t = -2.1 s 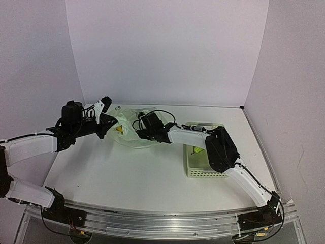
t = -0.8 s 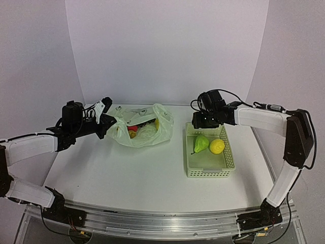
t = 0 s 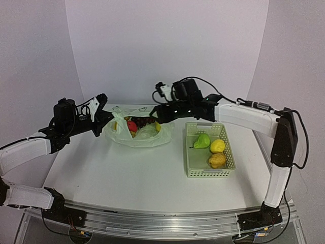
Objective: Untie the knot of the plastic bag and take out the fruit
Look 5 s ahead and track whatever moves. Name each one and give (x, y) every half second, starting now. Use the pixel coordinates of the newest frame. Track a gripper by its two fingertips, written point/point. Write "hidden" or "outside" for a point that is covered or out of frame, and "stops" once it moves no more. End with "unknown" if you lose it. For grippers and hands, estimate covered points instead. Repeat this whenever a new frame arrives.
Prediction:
yellow bananas: (124, 127) (124, 127) (125, 127) (124, 127) (125, 126) (125, 126) (125, 127) hidden hidden (127, 134) (128, 134)
robot's left gripper: (114, 115)/(115, 115) (115, 116)/(115, 116) (116, 117)/(116, 117) (116, 117)/(117, 117) (117, 118)/(117, 118) (117, 117)/(117, 118) (117, 117)/(117, 117) (112, 118)/(112, 118) (106, 113)/(106, 113) (109, 125)/(109, 126) (109, 128)/(110, 129)
robot's right gripper: (151, 115)/(162, 112) (134, 135)/(141, 132) (147, 125)/(156, 123) (152, 124)/(164, 121) (157, 122)/(164, 121) (158, 125)/(159, 125) (155, 121)/(157, 121) (131, 132)/(135, 130) (130, 128)/(138, 125) (150, 125)/(161, 122) (151, 124)/(163, 123)

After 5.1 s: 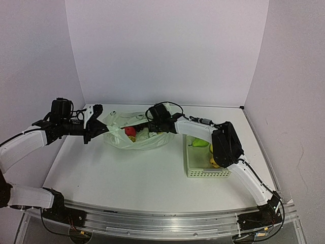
pale green plastic bag: (139, 130) (142, 130) (144, 131) (143, 131) (144, 131) (146, 131) (146, 131) (145, 131) (144, 131) (143, 130) (142, 129)
yellow mango: (159, 129) hidden (161, 129) (153, 133) (148, 123) (190, 142) (197, 148) (198, 152) (198, 156) stops
robot's left gripper: (110, 128)/(110, 129) (110, 129)/(110, 129) (110, 125)/(110, 125) (109, 121)/(109, 121) (109, 117)/(109, 117) (109, 116)/(109, 117) (109, 121)/(109, 121) (111, 124)/(111, 124) (112, 119)/(112, 120) (115, 120)/(115, 120) (116, 121)/(117, 121)
robot's right gripper: (152, 126)/(165, 125) (161, 133)/(167, 132) (162, 135)/(168, 135) (153, 138)/(158, 137) (148, 131)/(152, 130) (192, 148)/(200, 149) (197, 148)/(214, 148) (151, 127)/(160, 125) (134, 133)/(139, 132) (139, 124)/(148, 125) (141, 117)/(153, 121)

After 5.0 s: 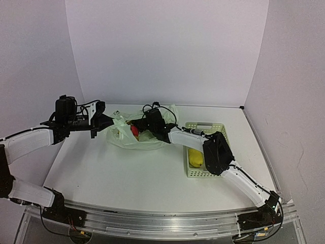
bunch of dark red grapes: (141, 125) (140, 126) (142, 127) (135, 128) (135, 116) (188, 104) (212, 147) (215, 153) stops
red apple: (133, 131) (130, 132) (129, 134) (129, 134) (129, 134) (129, 134) (129, 134) (129, 134) (128, 135) (131, 137) (133, 139)
yellow bananas: (127, 131) (126, 131) (126, 131) (127, 131) (127, 131) (127, 131) (127, 131) (127, 131) (126, 133) (127, 136) (128, 139)
robot's left gripper: (116, 121)/(116, 121) (117, 121)/(117, 122) (116, 118)/(116, 118) (115, 112)/(115, 113) (114, 110)/(114, 111) (114, 111)/(115, 111) (115, 110)/(115, 110) (114, 113)/(114, 113) (107, 121)/(107, 121) (106, 128)/(106, 128) (106, 126)/(106, 126)
robot's right gripper: (141, 117)/(153, 121) (146, 123)/(146, 123) (145, 116)/(145, 116) (136, 115)/(136, 115) (136, 102)/(136, 102) (185, 80)/(185, 80) (219, 135)/(219, 135) (201, 122)/(219, 123) (131, 126)/(139, 120) (124, 137)/(128, 133) (132, 152)/(136, 148)

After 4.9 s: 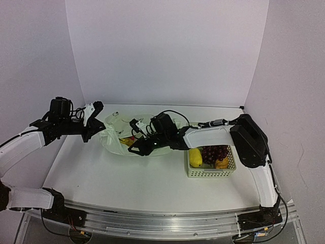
pale green plastic bag: (138, 135) (138, 135) (135, 134) (135, 135) (140, 135) (145, 137) (145, 138) (144, 137) (143, 137) (145, 137) (147, 137)
red apple: (132, 139) (130, 139) hidden hidden hidden (144, 141) (144, 141) (145, 140) (145, 139) (145, 136) (171, 128)
yellow bananas: (127, 138) (126, 138) hidden hidden (136, 138) (136, 140) stops
robot's right gripper: (129, 150)/(133, 146) (126, 143)/(130, 139) (119, 141)/(127, 133) (125, 147)/(130, 142) (132, 144)/(134, 143) (136, 133)/(138, 131) (136, 137)/(144, 132) (135, 136)/(147, 131) (141, 137)/(146, 135) (136, 125)/(143, 122) (166, 113)/(171, 113)

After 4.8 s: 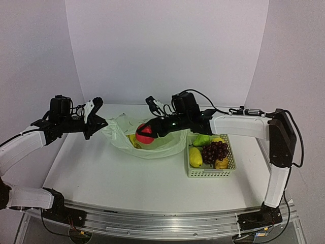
pale green plastic bag: (146, 137) (148, 137) (148, 137) (147, 137) (148, 138) (148, 140) (146, 141) (144, 139) (138, 135) (134, 133) (134, 134)
red apple: (145, 134) (200, 121) (196, 138) (196, 142) (196, 142) (196, 142) (196, 142) (196, 142) hidden hidden hidden
yellow bananas: (138, 139) (139, 138) (139, 138) (138, 140) (138, 141) (137, 143) (135, 143) (134, 140) hidden (131, 136) (130, 136)
robot's left gripper: (108, 122)/(108, 123) (108, 123)/(108, 123) (108, 121)/(108, 122) (110, 123)/(110, 123) (110, 124)/(110, 125) (110, 125)/(110, 125) (110, 125)/(110, 125) (111, 121)/(111, 122) (112, 121)/(112, 122) (112, 113)/(113, 129) (104, 102)/(111, 111)
robot's right gripper: (140, 131)/(144, 129) (196, 112)/(204, 114) (192, 129)/(207, 132) (184, 112)/(199, 109) (139, 135)/(142, 130) (139, 146)/(140, 143) (139, 155)/(140, 152) (136, 144)/(139, 139) (129, 134)/(136, 122) (133, 142)/(139, 130) (132, 142)/(140, 131)

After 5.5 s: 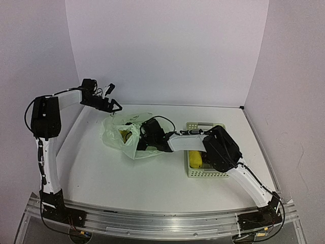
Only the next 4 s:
pale green plastic bag: (134, 135) (133, 140) (136, 145) (144, 149) (144, 150) (141, 152) (140, 150) (142, 148) (142, 146)
yellow bananas: (127, 136) (126, 142) (130, 147) (135, 146) (135, 149) (134, 151) (134, 151) (134, 151) (129, 148)
robot's left gripper: (113, 108)/(121, 109) (128, 129)/(132, 128) (132, 131)/(132, 131) (135, 134)/(135, 134) (136, 132)/(136, 132) (134, 133)/(134, 133) stops
robot's right gripper: (130, 144)/(138, 133) (128, 147)/(134, 134) (133, 151)/(138, 138) (142, 137)/(151, 126) (134, 154)/(140, 148) (134, 161)/(139, 155) (131, 162)/(136, 156) (130, 159)/(136, 153) (132, 158)/(135, 154)

